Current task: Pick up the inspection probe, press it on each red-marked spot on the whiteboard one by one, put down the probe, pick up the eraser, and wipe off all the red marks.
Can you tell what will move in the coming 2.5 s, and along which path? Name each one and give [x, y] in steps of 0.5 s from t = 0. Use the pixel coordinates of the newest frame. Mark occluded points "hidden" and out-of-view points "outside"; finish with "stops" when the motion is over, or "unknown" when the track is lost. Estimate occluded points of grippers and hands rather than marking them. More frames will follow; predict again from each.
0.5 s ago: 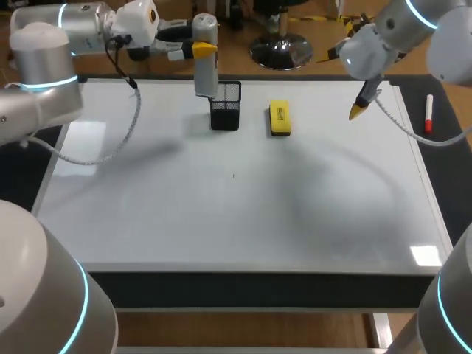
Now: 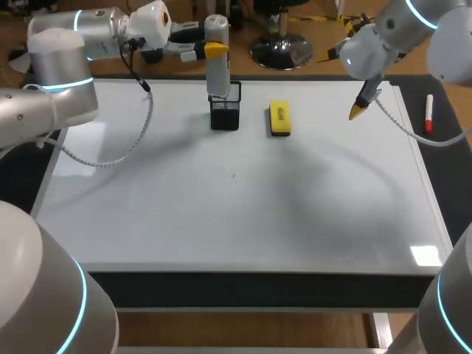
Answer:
gray cylindrical inspection probe: [218, 57] [221, 58] [222, 62] [223, 67] [224, 71] [224, 74]
robot's left gripper: [224, 35] [228, 36] [228, 41] [228, 44] [231, 50] [230, 54]

